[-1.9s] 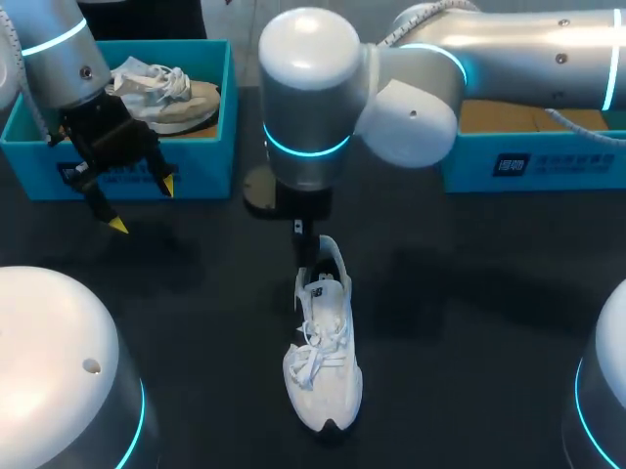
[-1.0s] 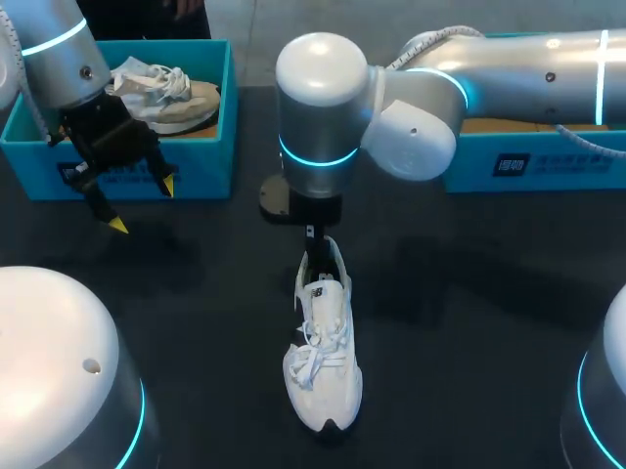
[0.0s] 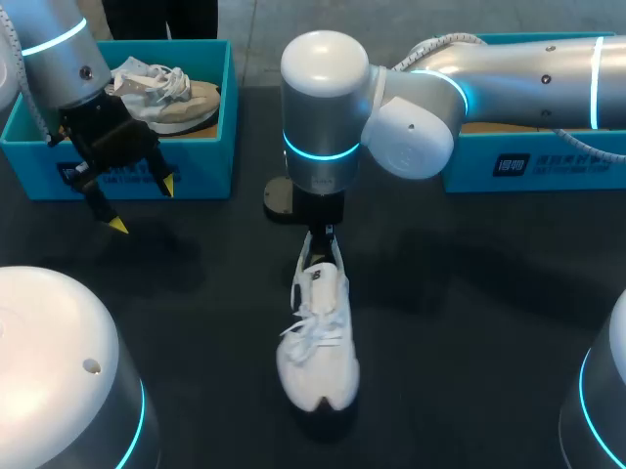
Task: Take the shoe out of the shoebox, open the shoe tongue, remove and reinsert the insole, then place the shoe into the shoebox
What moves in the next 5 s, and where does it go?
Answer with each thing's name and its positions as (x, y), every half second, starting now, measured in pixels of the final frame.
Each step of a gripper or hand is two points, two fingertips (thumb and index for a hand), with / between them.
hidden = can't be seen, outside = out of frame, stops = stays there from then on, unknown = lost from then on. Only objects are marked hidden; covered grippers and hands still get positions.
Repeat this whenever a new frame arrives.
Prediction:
white sneaker: (319, 327) (322, 293) (364, 248) (390, 219) (446, 160) (477, 133) (512, 116) (546, 87) (566, 64) (567, 53) (563, 47)
hand on the left: outside outside outside outside (292, 21)/(284, 30) (318, 26)/(311, 37) (415, 10)/(406, 20) (458, 20)/(449, 30) (489, 26)/(481, 36) (524, 15)/(520, 23) (528, 22)/(519, 31)
robot's right gripper: (320, 252)/(320, 246) (345, 222)/(347, 216) (381, 162)/(382, 156) (403, 152)/(403, 146) (450, 88)/(450, 82) (478, 61)/(477, 55) (503, 47)/(503, 41) (531, 12)/(530, 6) outside outside outside

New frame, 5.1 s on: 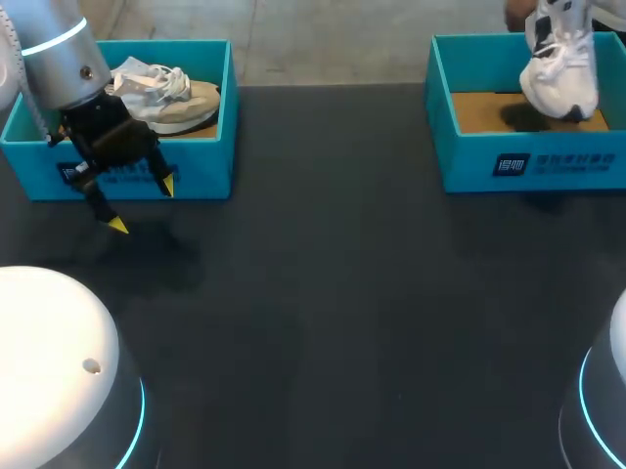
white sneaker: (562, 46) (560, 42) (548, 38) (543, 29) (541, 39) (543, 65) (544, 72) (545, 88) (545, 104) (545, 115) (544, 123)
hand on the left: (528, 23)/(518, 32) (548, 23)/(536, 33) outside outside outside (557, 20)/(543, 31) (557, 22)/(543, 32) stops
robot's right gripper: outside outside (614, 2)/outside (616, 16)/(623, 14) (621, 39)/outside outside (624, 69)/outside (622, 90)/outside (620, 108)/outside (621, 119)/outside (621, 125)/outside

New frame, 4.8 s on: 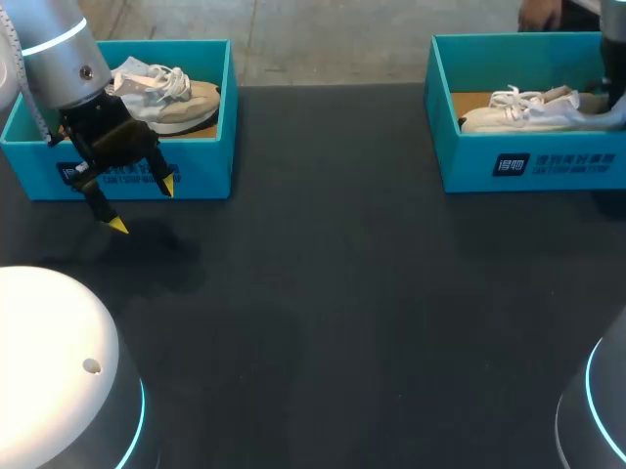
white sneaker: (546, 120) (542, 127) (538, 133) stops
robot's left gripper: (165, 197)/(126, 230) (165, 197)/(126, 230) (165, 197)/(126, 230) (165, 197)/(126, 230) (165, 197)/(126, 230) (165, 197)/(126, 230) (165, 197)/(126, 230) (165, 197)/(126, 230) (165, 197)/(126, 230) (115, 159)/(64, 183) (59, 98)/(5, 109)
robot's right gripper: (621, 122)/outside (617, 132)/(623, 131) (610, 138)/(616, 137) (606, 142)/(612, 141) (595, 139)/outside (596, 120)/outside (600, 96)/outside (601, 82)/outside (605, 73)/outside stops

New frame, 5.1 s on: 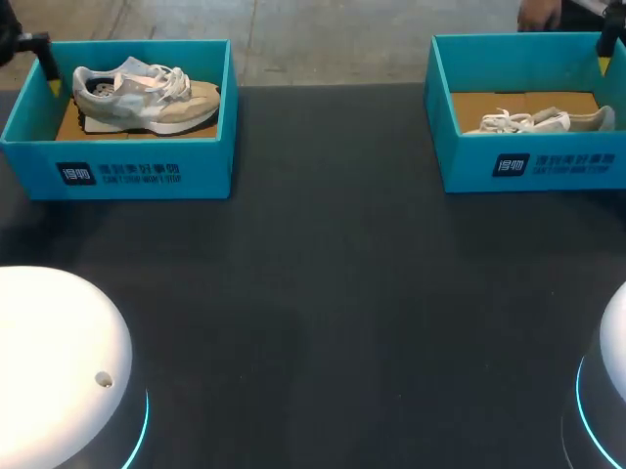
beige and grey sneaker: (146, 100) (146, 100) (146, 100) (146, 100) (146, 100) (146, 100) (146, 99) (147, 99) (139, 84) (128, 61) (116, 38)
hand on the left: (558, 26)/(542, 34) (556, 25)/(540, 33) (551, 26)/(536, 34) (527, 27)/(513, 35) (501, 29)/(488, 37) (470, 33)/(460, 42) (484, 24)/(475, 29) (510, 12)/(500, 11) outside outside outside
robot's left gripper: (49, 92)/outside (42, 74)/outside (46, 62)/outside (73, 64)/(28, 65) (88, 76)/(49, 75) (92, 86)/(61, 85) (97, 94)/(68, 92) (86, 99)/(76, 98) (76, 92)/(68, 91) (64, 67)/(56, 67) (47, 45)/(39, 44)

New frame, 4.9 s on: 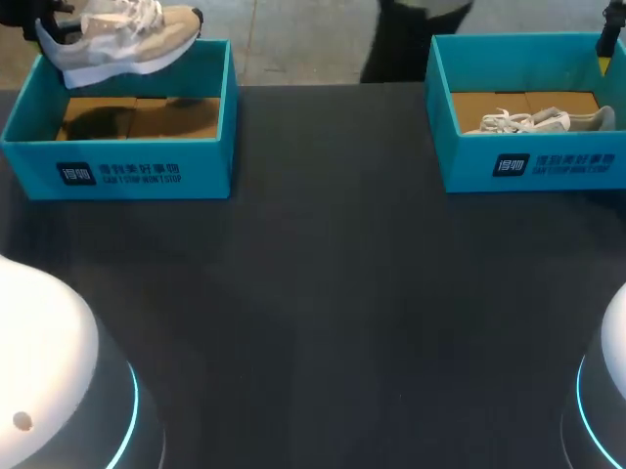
beige and grey sneaker: (118, 41) (105, 27) (98, 32) (117, 78) (164, 166) (219, 215) (261, 257) (296, 270) (327, 283) (336, 297) (345, 312)
hand on the left: outside (266, 14)/(254, 20) outside outside (155, 35)/(141, 41) (173, 35)/(156, 42) outside outside (177, 37)/(162, 45) (179, 37)/(165, 45) (182, 36)/(167, 45)
hand on the right: outside outside (283, 53)/(294, 65) (254, 40)/(263, 52) (277, 57)/(285, 69) (284, 59)/(290, 71) (306, 59)/(312, 69) (302, 53)/(309, 65) (298, 50)/(307, 62) (297, 54)/(306, 66) (296, 59)/(304, 69)
robot's left gripper: (51, 51)/(43, 50) (30, 35)/(22, 33) (5, 29)/outside (15, 83)/(5, 81) (62, 164)/(51, 161) (117, 203)/(107, 199) (159, 236)/(150, 232) (205, 252)/(196, 248) (235, 263)/(226, 259) (248, 279)/(240, 275) (255, 294)/(246, 290)

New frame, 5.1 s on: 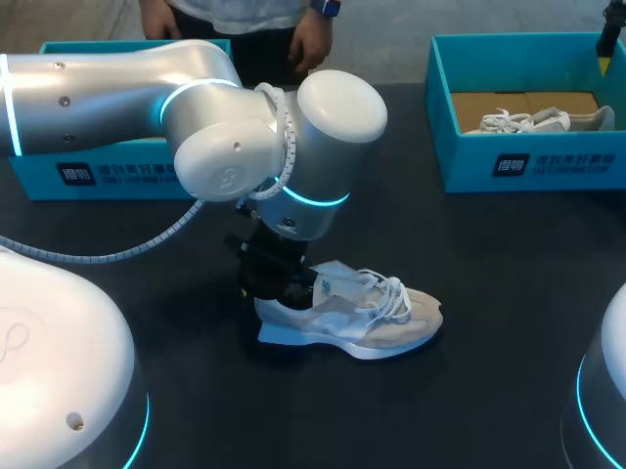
hand on the left: (178, 36)/(162, 44) (175, 35)/(160, 43) (176, 34)/(160, 43) outside outside outside outside (28, 74)/(14, 92) (27, 76)/(12, 94) (25, 78)/(10, 98) (23, 80)/(8, 102)
hand on the right: (291, 58)/(298, 70) (288, 59)/(294, 72) (288, 58)/(295, 70) (291, 42)/(299, 52) (243, 22)/(251, 31) (231, 25)/(239, 34) (233, 32)/(242, 42) (222, 30)/(233, 41) (217, 30)/(228, 40) stops
robot's left gripper: (257, 295)/(248, 292) (269, 301)/(259, 296) (297, 296)/(250, 278) (280, 257)/(221, 254) (246, 238)/(185, 249) (228, 235)/(169, 256) (197, 233)/(147, 270) (202, 236)/(171, 279) (183, 253)/(163, 296) (171, 264)/(154, 309) (177, 266)/(156, 310)

